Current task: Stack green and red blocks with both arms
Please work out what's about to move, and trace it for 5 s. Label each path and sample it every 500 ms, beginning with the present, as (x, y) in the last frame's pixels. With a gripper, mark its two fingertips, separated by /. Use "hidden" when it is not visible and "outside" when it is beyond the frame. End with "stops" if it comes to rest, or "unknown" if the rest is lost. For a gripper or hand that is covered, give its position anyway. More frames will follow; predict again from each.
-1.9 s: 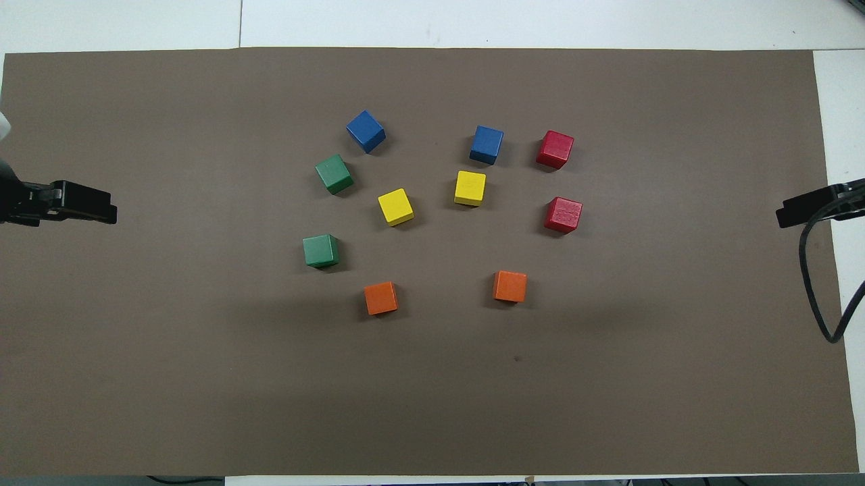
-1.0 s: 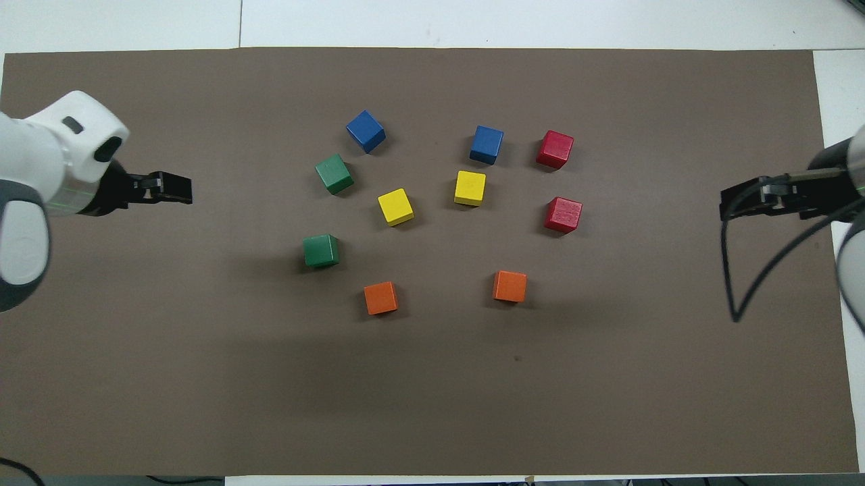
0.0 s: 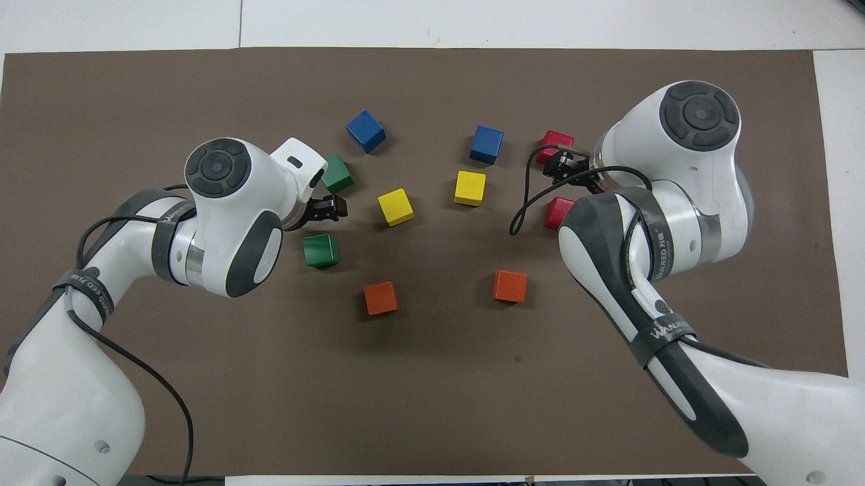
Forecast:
green block: (320, 251) (320, 251) (312, 255) (244, 224) (185, 209) (175, 213) stops
red block: (562, 215) (562, 215) (562, 215) (559, 215) (567, 211) (670, 211) (691, 211) stops
robot's left gripper: (332, 212)/(285, 220) (339, 227)/(293, 238) (327, 241)/(301, 248) (264, 206)/(237, 215) (195, 195)/(168, 199) (192, 201)/(166, 203) (188, 203)/(161, 201) (192, 195)/(144, 192) (269, 136)/(220, 159) (325, 133)/(283, 159) (335, 144)/(296, 170)
robot's right gripper: (608, 198)/(558, 179) (580, 206)/(533, 188) (582, 212)/(537, 197) (575, 221)/(541, 210) (575, 218)/(549, 211) (686, 211)/(656, 209) (708, 213)/(680, 212) (702, 211)/(674, 211) (729, 201)/(679, 203) (706, 155)/(649, 153) (601, 136)/(551, 126)

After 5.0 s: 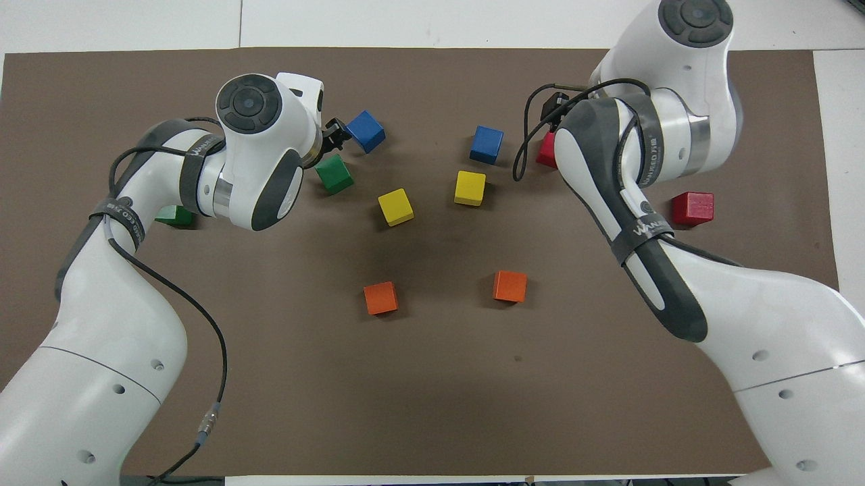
green block: (334, 174) (334, 174) (335, 177) (317, 178) (151, 187) (147, 197) (153, 201) stops
red block: (556, 149) hidden hidden hidden hidden (696, 178) (698, 189) (703, 198) stops
robot's left gripper: (334, 143)/(295, 169) (341, 147)/(303, 173) (346, 156)/(312, 180) (325, 164)/(302, 179) (160, 177)/(127, 179) (170, 192)/(140, 192) (168, 191)/(139, 193) (168, 191)/(140, 192) (171, 194)/(143, 195) (178, 194)/(133, 195) (143, 184)/(85, 186)
robot's right gripper: (606, 137)/(555, 127) (584, 132)/(536, 122) (578, 143)/(532, 134) (570, 151)/(536, 145) (579, 147)/(552, 142) (685, 160)/(654, 159) (706, 184)/(677, 183) (714, 188)/(686, 186) (713, 188)/(685, 186) (713, 190)/(684, 188) (723, 195)/(675, 191)

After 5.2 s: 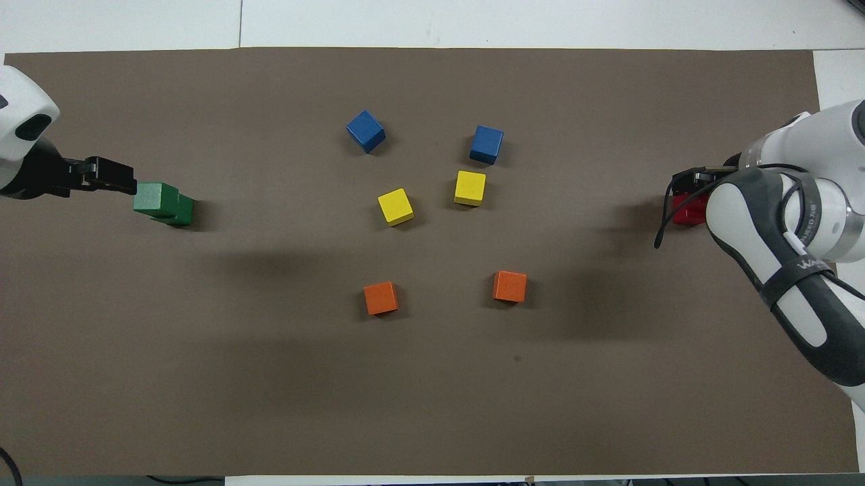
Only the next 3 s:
robot's left gripper: (129, 185)/(66, 188) (111, 214)/(43, 219) (111, 215)/(43, 220) (98, 211)/(27, 216) (88, 207)/(14, 212) stops
robot's right gripper: (725, 194)/(676, 190) (767, 163)/(707, 162) (822, 195)/(751, 195) (837, 215)/(764, 220) stops

